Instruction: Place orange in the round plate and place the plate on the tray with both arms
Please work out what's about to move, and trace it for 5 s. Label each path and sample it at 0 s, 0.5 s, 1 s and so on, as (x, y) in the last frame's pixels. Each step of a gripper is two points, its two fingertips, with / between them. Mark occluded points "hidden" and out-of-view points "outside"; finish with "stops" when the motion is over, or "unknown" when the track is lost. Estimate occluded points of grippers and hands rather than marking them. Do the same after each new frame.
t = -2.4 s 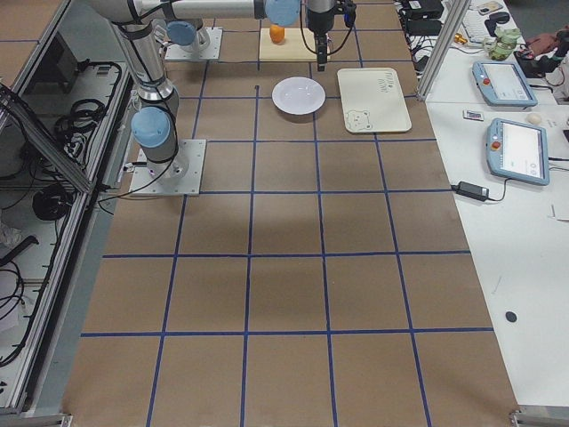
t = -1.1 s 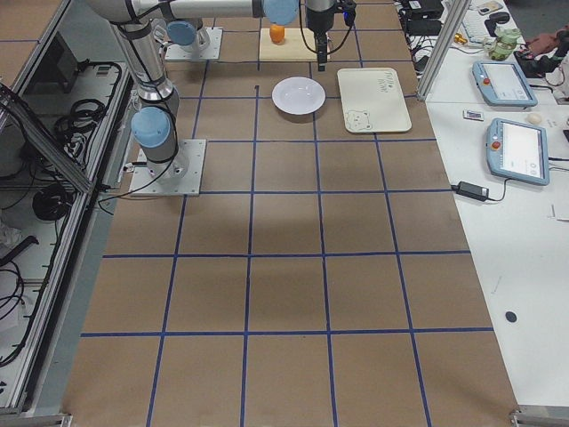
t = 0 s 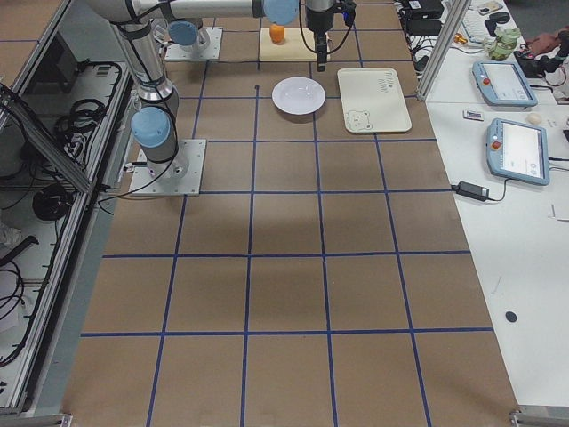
orange: (277, 34) (277, 34) (277, 34) (277, 34) (277, 34) (277, 34) (280, 33) (292, 34) (294, 59) (295, 82) (298, 88)
robot's left gripper: outside (288, 1)/(287, 12) (277, 12)/(275, 24) (275, 19)/(274, 31) (272, 26)/(272, 37) (275, 29)/(275, 40) (276, 32)/(276, 41) (291, 34)/(293, 42) (293, 60)/(297, 68) (294, 84)/(299, 93) (296, 91)/(301, 99)

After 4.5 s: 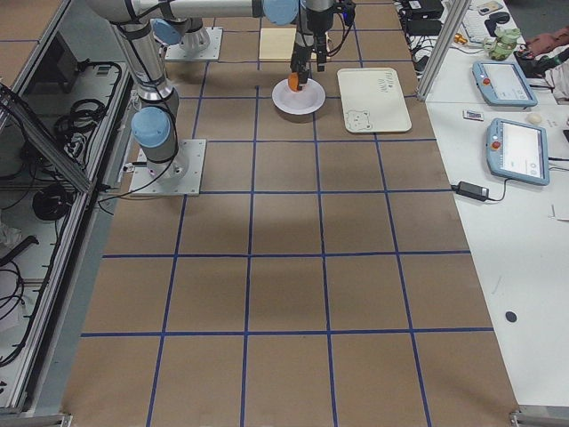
orange: (295, 82) (298, 88) (300, 93) (300, 93) (300, 93) (300, 93) hidden hidden hidden hidden hidden
robot's left gripper: (294, 83)/(299, 91) (295, 91)/(301, 100) (303, 69)/(311, 79) (305, 32)/(311, 42) (299, 7)/(303, 18) outside/(291, 8) outside stops
robot's right gripper: (319, 54)/(321, 71) (319, 54)/(321, 71) (320, 53)/(321, 71) (322, 61)/(323, 80) (318, 80)/(319, 99) (307, 95)/(308, 115) (301, 99)/(301, 119) (295, 103)/(295, 122) (295, 106)/(294, 119) (298, 105)/(297, 111) (302, 104)/(302, 106)

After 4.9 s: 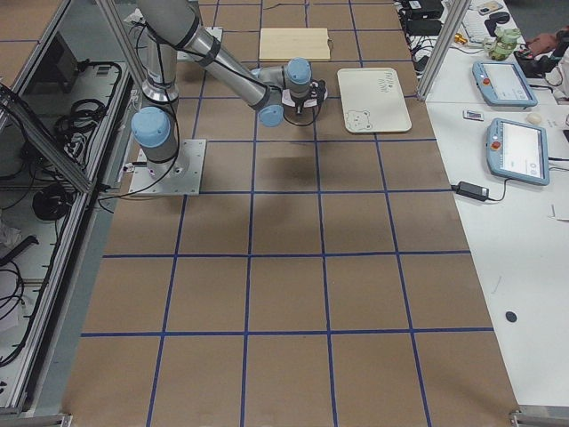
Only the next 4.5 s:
white round plate: (301, 90) (319, 83) (341, 82) (366, 88) (369, 93) stops
robot's right gripper: (300, 105)/(300, 107) (313, 98)/(312, 99) (342, 94)/(342, 95) (366, 100)/(366, 102) (367, 104)/(366, 106) (376, 102)/(373, 116) (373, 92)/(371, 111) (350, 72)/(350, 90) (344, 62)/(343, 80) (344, 63)/(344, 80)

